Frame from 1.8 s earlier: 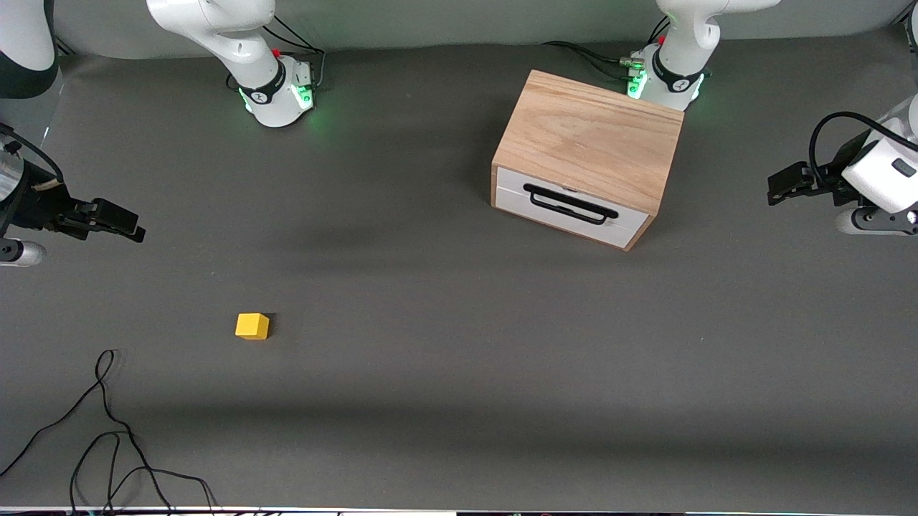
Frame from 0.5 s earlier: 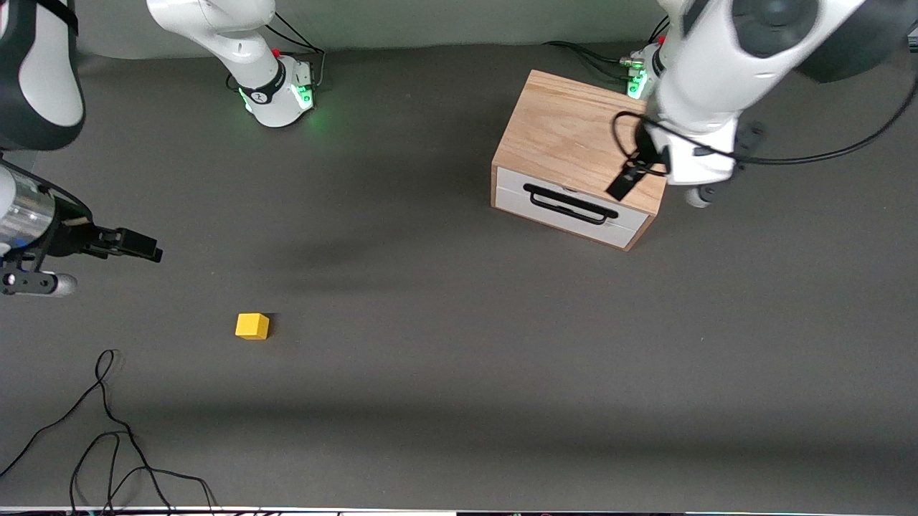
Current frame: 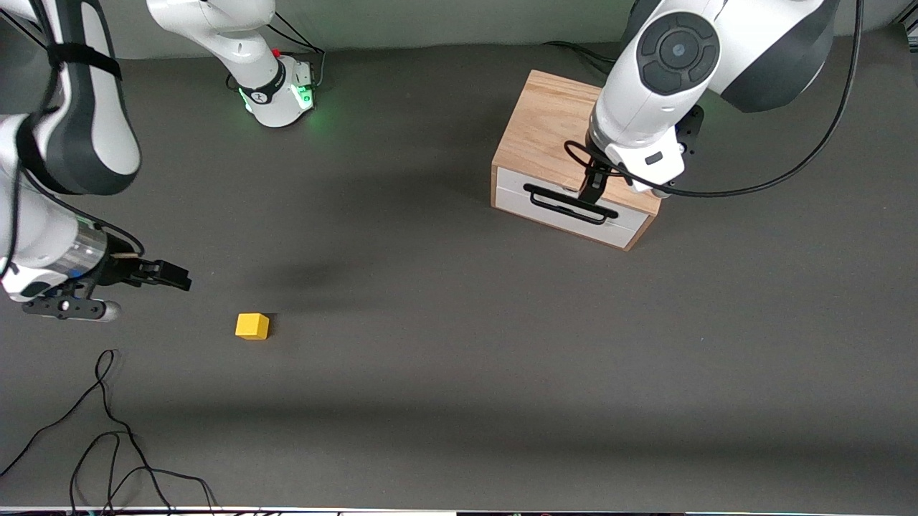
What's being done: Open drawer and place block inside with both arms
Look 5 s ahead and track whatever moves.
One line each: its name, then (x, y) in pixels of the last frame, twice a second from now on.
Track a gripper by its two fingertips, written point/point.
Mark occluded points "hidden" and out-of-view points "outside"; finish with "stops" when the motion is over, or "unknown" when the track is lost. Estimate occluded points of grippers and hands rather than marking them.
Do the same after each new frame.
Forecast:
yellow block: (252, 327) (252, 327) (252, 327) (252, 327) (252, 327) (252, 327) (252, 327) (252, 327) (249, 327) (239, 327) (228, 325)
white-fronted wooden drawer with black handle: (579, 171) (579, 171) (579, 171) (579, 171) (579, 171) (579, 173) (577, 180) (571, 198) (567, 209) (564, 220) (561, 229)
robot's left gripper: (586, 190)/(603, 141) (582, 219)/(592, 172) (575, 246)/(581, 201) (570, 246)/(577, 205) (561, 242)/(568, 202) (564, 249)/(571, 210) (559, 261)/(567, 222) (553, 291)/(561, 250) (551, 298)/(559, 258) (544, 322)/(552, 281) (550, 342)/(561, 298)
robot's right gripper: (142, 281)/(186, 285) (167, 302)/(208, 305) (192, 325)/(231, 327) (213, 328)/(251, 328) (231, 328)/(267, 327) (235, 328)/(272, 327) (232, 330)/(268, 328) (237, 331)/(265, 329) (241, 331)/(262, 330) (238, 334)/(260, 332) (215, 331)/(239, 329)

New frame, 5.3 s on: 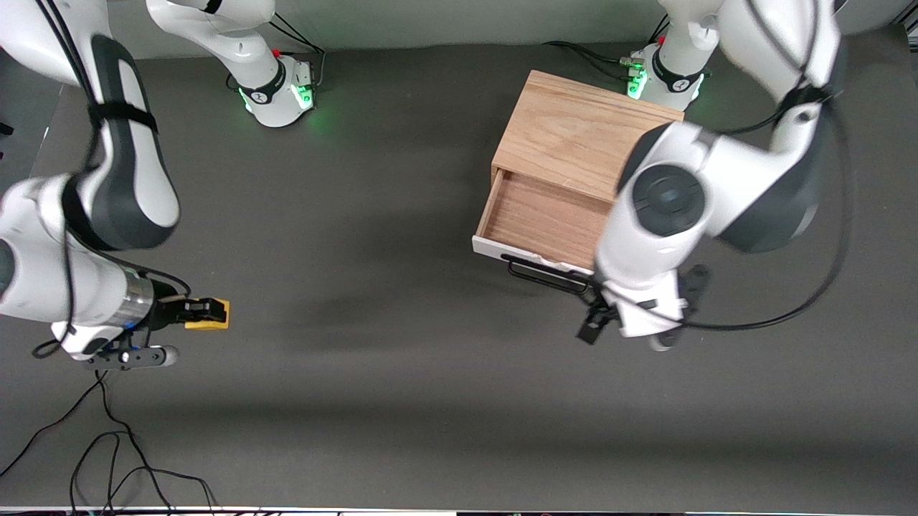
yellow block: (208, 314) (286, 267) (444, 224) hidden hidden hidden hidden hidden (531, 222) stops
robot's left gripper: (592, 331)/(618, 288) (703, 293)/(748, 258) (780, 252)/(840, 237) (793, 238)/(856, 232) (782, 236)/(843, 231) (790, 233)/(852, 229) (788, 231)/(850, 228) (781, 228)/(843, 227) (788, 226)/(851, 226) (787, 222)/(850, 222) (789, 218)/(852, 218)
robot's right gripper: (197, 319)/(223, 317) (269, 272)/(297, 273) (430, 223)/(459, 226) (496, 210)/(524, 211) (513, 226)/(538, 229) (519, 222)/(543, 226) (514, 225)/(543, 230) (508, 223)/(550, 230) (448, 228)/(495, 243) (325, 255)/(372, 272) (178, 264)/(224, 275)

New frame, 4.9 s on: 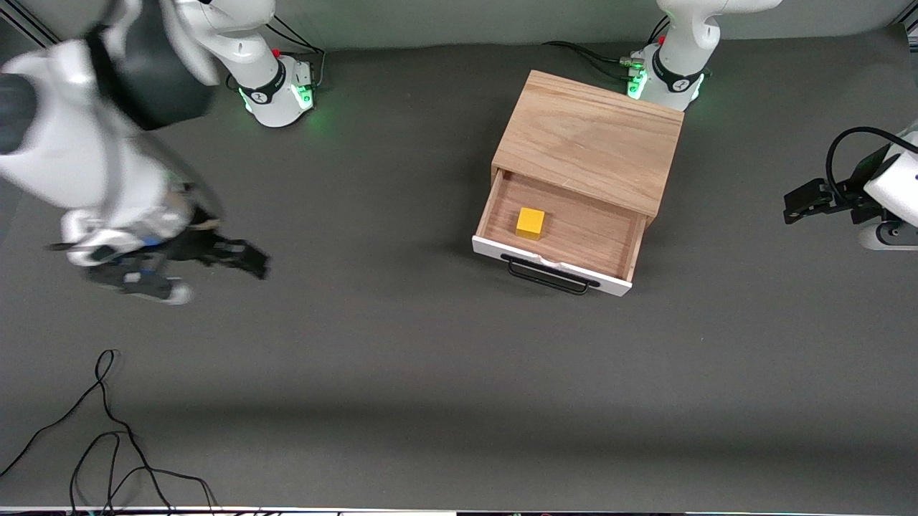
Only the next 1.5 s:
robot's right gripper: (211, 263)/(260, 274) (133, 252)/(178, 263) stops

